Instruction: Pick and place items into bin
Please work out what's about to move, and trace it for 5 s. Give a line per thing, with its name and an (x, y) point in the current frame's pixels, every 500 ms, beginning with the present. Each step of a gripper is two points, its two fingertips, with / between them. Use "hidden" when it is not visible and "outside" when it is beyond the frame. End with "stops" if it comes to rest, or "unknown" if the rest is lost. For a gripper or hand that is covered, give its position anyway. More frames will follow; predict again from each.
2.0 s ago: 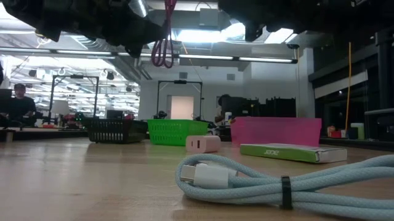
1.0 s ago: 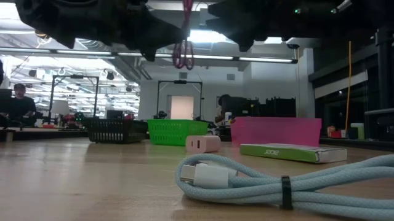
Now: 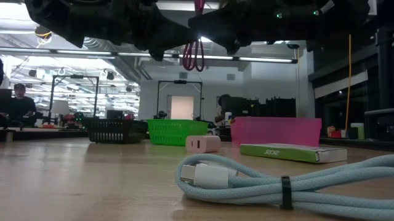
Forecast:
pink coiled cable: (196, 31) (209, 30) (222, 30) (235, 29) (247, 46) (257, 63) (265, 79) (272, 94) (274, 105) hidden hidden
robot's left gripper: (196, 36)/(196, 36) (196, 37)/(195, 34) (179, 32)/(176, 28) (153, 41)/(152, 39) (146, 42)/(145, 41) stops
robot's right gripper: (189, 25)/(189, 29) (189, 26)/(189, 26) (199, 23)/(199, 23) (227, 28)/(227, 28) (240, 48)/(240, 48) (252, 65)/(252, 65) (258, 89)/(258, 89) (268, 93)/(268, 93) (270, 110)/(270, 110) (268, 122)/(270, 122) (258, 114)/(261, 114)

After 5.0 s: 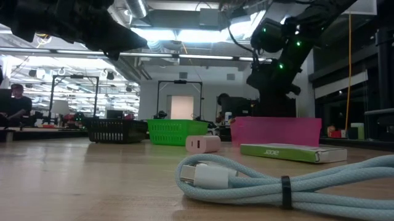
robot's left gripper: (146, 43)/(146, 42) (146, 44)/(145, 43) (148, 45)/(147, 44) (152, 24)/(151, 23) (151, 15)/(151, 14) (151, 15)/(151, 14) (151, 16)/(151, 15) (151, 16)/(151, 15) (151, 16)/(151, 15) (151, 16)/(151, 15) (156, 32)/(156, 30)
robot's right gripper: (258, 114)/(261, 114) (219, 74)/(221, 75) (211, 47)/(212, 50) (239, 45)/(239, 46) (300, 97)/(300, 97) (290, 117)/(290, 117) (316, 138)/(316, 138) (309, 139)/(309, 139) (310, 149)/(310, 149) (328, 160)/(328, 160) (346, 164)/(346, 164)

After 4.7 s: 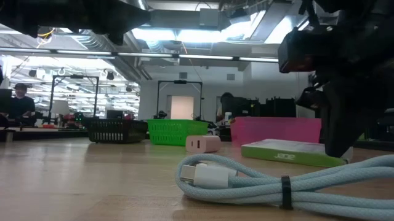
green and white Acer box: (295, 153) (295, 153) (295, 153) (295, 153) (295, 153) (295, 153) (295, 153) (295, 154) (290, 147) (284, 138) (276, 130)
robot's left gripper: (151, 17)/(150, 16) (176, 38)/(176, 36) (211, 67)/(211, 66) (228, 87)/(232, 78) (242, 113)/(248, 102) (250, 138)/(258, 128) (253, 140)/(261, 132) (256, 150)/(266, 143) (266, 146)/(274, 134) (277, 132)/(283, 118) (279, 122)/(280, 119)

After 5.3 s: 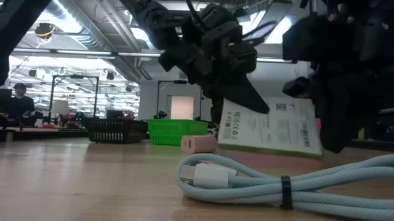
green and white Acer box: (271, 126) (239, 88) (210, 69) (194, 64) (178, 59) (167, 58) (151, 63) (132, 71) (124, 83) (122, 98) (122, 107)
robot's left gripper: (264, 114)/(265, 111) (238, 79)/(238, 77) (208, 63)/(209, 61) (200, 63)/(199, 61) (178, 50)/(178, 48) (164, 54)/(164, 53) (149, 64)/(150, 64) (131, 66)/(133, 65) (123, 77)/(125, 77) (122, 93)/(124, 92) (121, 101)/(123, 100)
robot's right gripper: (330, 153)/(330, 153) (319, 120)/(319, 120) (304, 105)/(304, 105) (286, 98)/(286, 98) (258, 57)/(258, 57) (234, 52)/(234, 52) (230, 60)/(230, 60) (228, 63)/(228, 63) (227, 58)/(227, 58) (225, 49)/(225, 49) (225, 49)/(225, 49)

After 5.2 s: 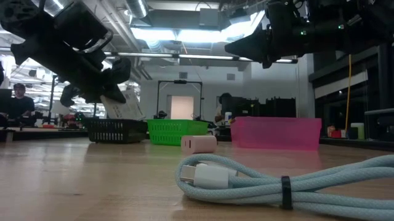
green and white Acer box: (122, 108) (122, 117) (116, 122) hidden hidden hidden hidden hidden hidden hidden hidden
robot's left gripper: (121, 103)/(124, 101) (118, 103)/(126, 100) (117, 100)/(125, 98) (119, 99)/(126, 98) (153, 77)/(157, 77) (165, 62)/(165, 58) (188, 76)/(189, 69) (198, 106)/(204, 102) (193, 130)/(200, 131) (191, 148)/(198, 150) (194, 144)/(200, 148)
robot's right gripper: (225, 49)/(225, 49) (225, 49)/(225, 49) (225, 49)/(225, 49) (225, 49)/(225, 49) (225, 52)/(225, 52) (225, 52)/(225, 52) (225, 53)/(226, 57) stops

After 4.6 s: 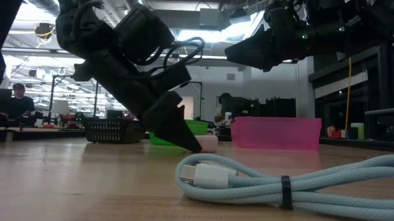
pink USB charger: (201, 144) (202, 144) (193, 122) (176, 74) (165, 50) (163, 46) (164, 58) (165, 66) (172, 78) (171, 93) (172, 111)
robot's left gripper: (193, 146)/(199, 150) (195, 144)/(199, 148) (188, 124)/(190, 126) (171, 79)/(171, 75) (162, 57)/(160, 50) (162, 54)/(160, 47) (160, 64)/(164, 59) (159, 72)/(166, 68) (167, 82)/(176, 80) (163, 93)/(172, 92) (164, 116)/(173, 117)

